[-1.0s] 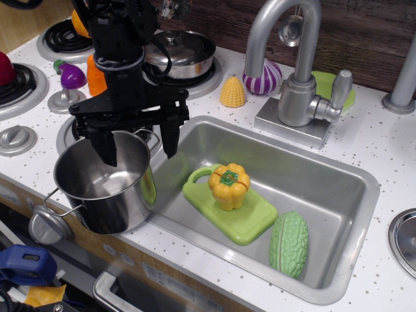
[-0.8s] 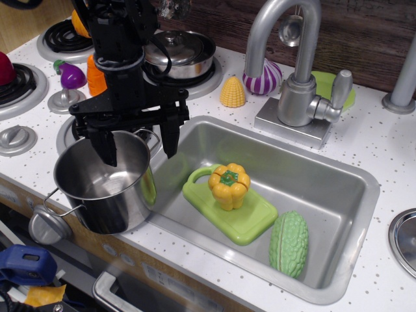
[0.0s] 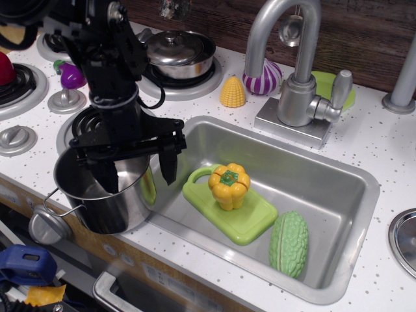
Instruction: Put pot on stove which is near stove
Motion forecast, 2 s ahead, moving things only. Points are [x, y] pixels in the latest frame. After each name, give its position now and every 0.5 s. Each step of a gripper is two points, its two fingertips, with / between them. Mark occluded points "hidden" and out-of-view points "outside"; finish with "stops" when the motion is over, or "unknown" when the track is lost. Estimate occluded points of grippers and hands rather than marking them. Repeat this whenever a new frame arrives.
steel two-handled pot: [106, 181] [102, 183] [85, 189] [86, 148] [88, 129]
black gripper: [114, 192]/[170, 185] [121, 196]/[156, 193] [126, 194]/[137, 192] [125, 157]/[138, 156] [122, 137]/[134, 137]

